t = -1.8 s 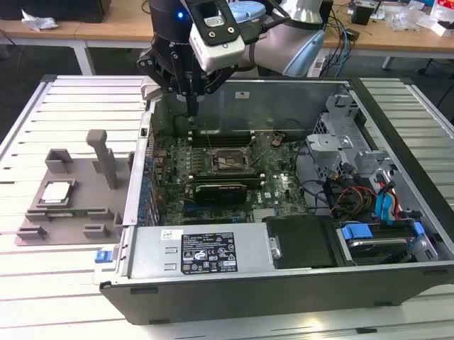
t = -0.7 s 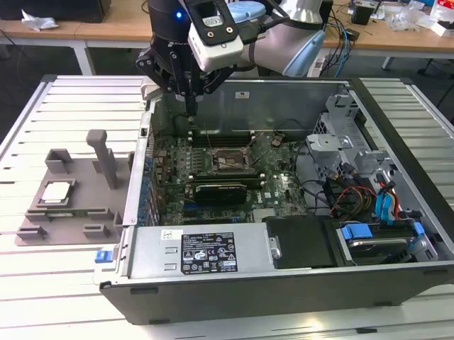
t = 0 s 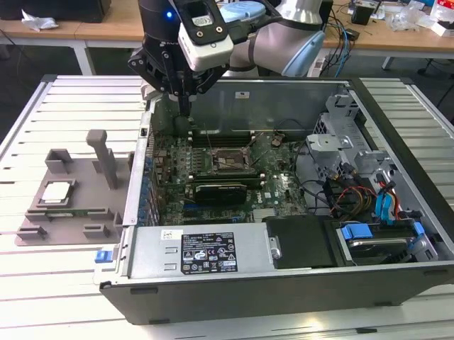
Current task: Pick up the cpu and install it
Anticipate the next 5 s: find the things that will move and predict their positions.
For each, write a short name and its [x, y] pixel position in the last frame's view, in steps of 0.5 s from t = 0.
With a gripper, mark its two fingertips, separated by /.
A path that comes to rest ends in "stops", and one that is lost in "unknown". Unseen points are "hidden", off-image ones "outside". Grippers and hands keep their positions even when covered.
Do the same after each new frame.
gripper: [187, 116]/[186, 116] [184, 116]/[184, 116] [181, 116]/[181, 116] [178, 115]/[177, 115] [173, 115]/[173, 115] [168, 115]/[167, 115] [162, 114]/[162, 114] [154, 114]/[153, 114] [143, 114]/[142, 114] [134, 114]/[134, 114] [128, 114]/[127, 114]

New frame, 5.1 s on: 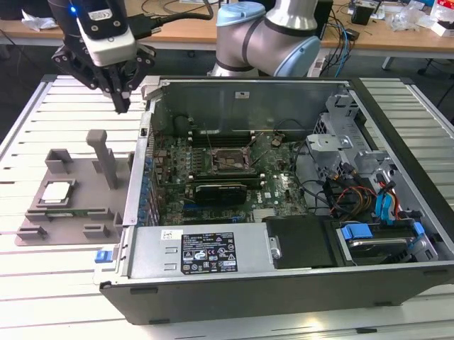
gripper: [126, 113]/[125, 113] [119, 113]/[118, 113] [113, 113]/[113, 113] [108, 113]/[107, 113] [101, 114]/[101, 114] [96, 114]/[96, 114] [90, 116]/[89, 116] [83, 119]/[83, 119] [79, 120]/[78, 120] [73, 122]/[72, 122] [67, 124]/[67, 124]

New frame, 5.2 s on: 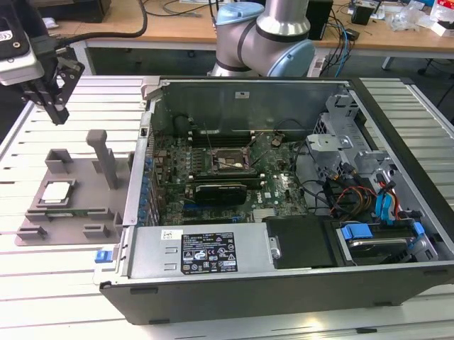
gripper: [65, 126]/[65, 126] [61, 132]/[60, 132] [60, 138]/[60, 138] [59, 141]/[59, 141] [57, 141]/[57, 141] [57, 141]/[57, 141] [57, 141]/[57, 141] [57, 141]/[57, 141] [52, 141]/[52, 141] [49, 141]/[49, 141] [46, 143]/[46, 143]

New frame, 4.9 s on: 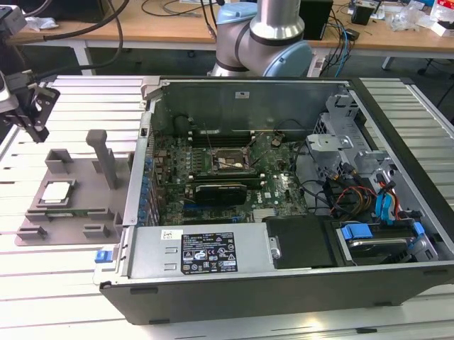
gripper: [47, 143]/[47, 143] [43, 145]/[43, 145] [40, 146]/[40, 146] [41, 152]/[40, 152] [43, 157]/[43, 157] [45, 164]/[45, 164] [47, 172]/[46, 172] [48, 178]/[48, 178] [50, 184]/[50, 184] [51, 185]/[50, 185] [56, 185]/[45, 185]

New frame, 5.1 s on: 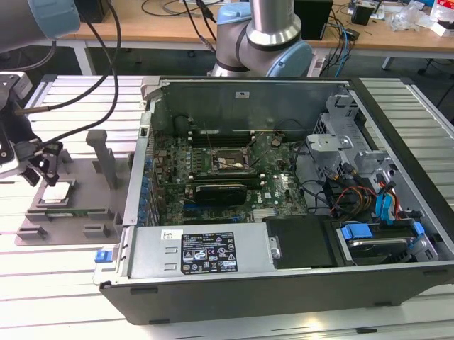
gripper: [58, 185]/[43, 185] [65, 184]/[35, 184] [65, 185]/[35, 184] [69, 189]/[39, 188] [72, 192]/[43, 192] [73, 193]/[44, 192] [75, 193]/[46, 194] stops

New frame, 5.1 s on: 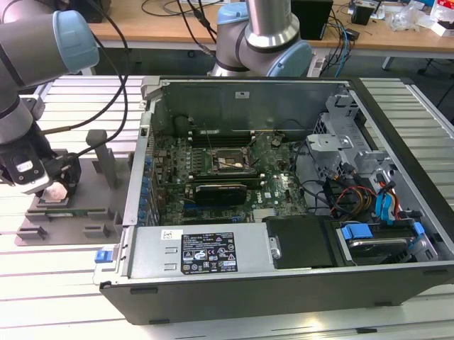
square silver CPU chip: [56, 191] [56, 191] [56, 191] [56, 191] [55, 191] [53, 187] [50, 184] [48, 181] [44, 177] [40, 172] [38, 169]
gripper: [76, 193]/[47, 195] [76, 193]/[48, 195] [76, 193]/[47, 195] [74, 193]/[49, 195] [73, 193]/[50, 195] [72, 191]/[49, 193] [70, 188]/[47, 190] [68, 185]/[44, 186] [64, 179]/[40, 180] [61, 174]/[36, 175] [59, 171]/[33, 172]

